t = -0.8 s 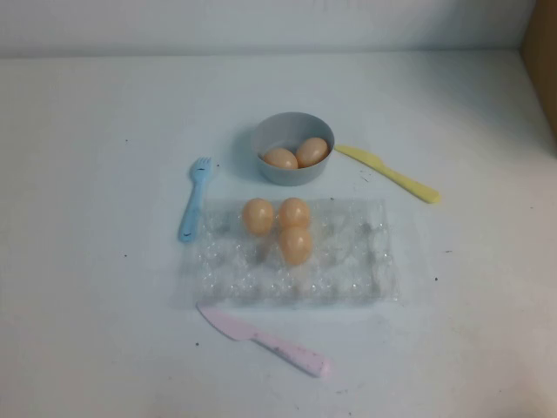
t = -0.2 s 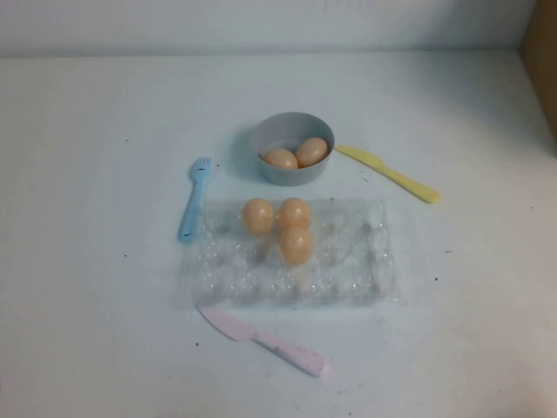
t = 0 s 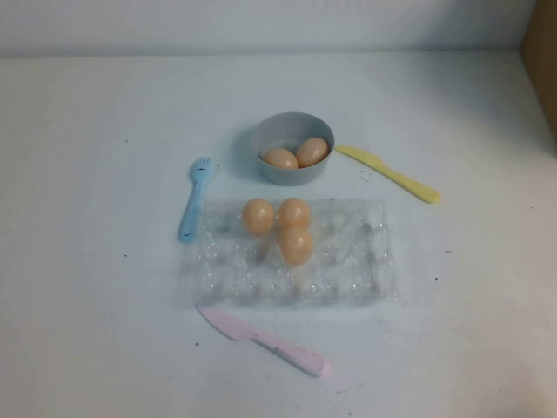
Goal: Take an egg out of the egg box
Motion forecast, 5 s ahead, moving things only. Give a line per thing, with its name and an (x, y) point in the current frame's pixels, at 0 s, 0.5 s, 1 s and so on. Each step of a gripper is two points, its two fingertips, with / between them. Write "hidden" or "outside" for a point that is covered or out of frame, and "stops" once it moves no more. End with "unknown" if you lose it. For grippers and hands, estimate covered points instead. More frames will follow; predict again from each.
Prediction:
brown egg: (296, 246) (296, 246) (296, 246) (296, 246) (296, 246) (296, 246) (296, 246) (296, 245) (298, 245) (301, 246) (308, 212)
robot's left gripper: outside outside outside outside (148, 148)/(175, 171) (250, 179)/(281, 227) (281, 225)/(295, 262) (291, 227)/(302, 263) (294, 229)/(304, 265) (297, 234)/(303, 256) (299, 205)/(305, 228)

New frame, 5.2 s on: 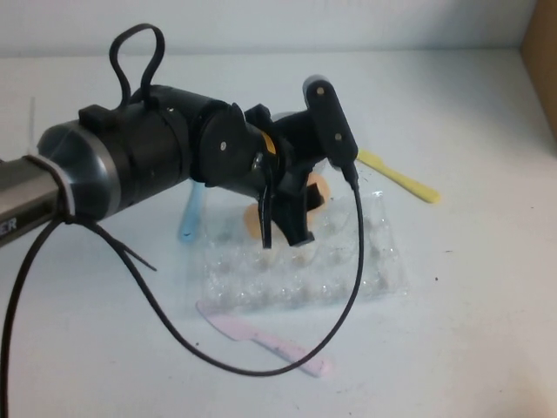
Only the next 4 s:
brown egg: (312, 192) (294, 113) (282, 133) (278, 141) stops
robot's left gripper: (305, 178)/(313, 201) (285, 104)/(300, 118) (283, 106)/(312, 130) (259, 85)/(263, 88) (144, 181)/(144, 182) (77, 286)/(77, 286) (75, 351)/(75, 352) (12, 317)/(12, 317) outside

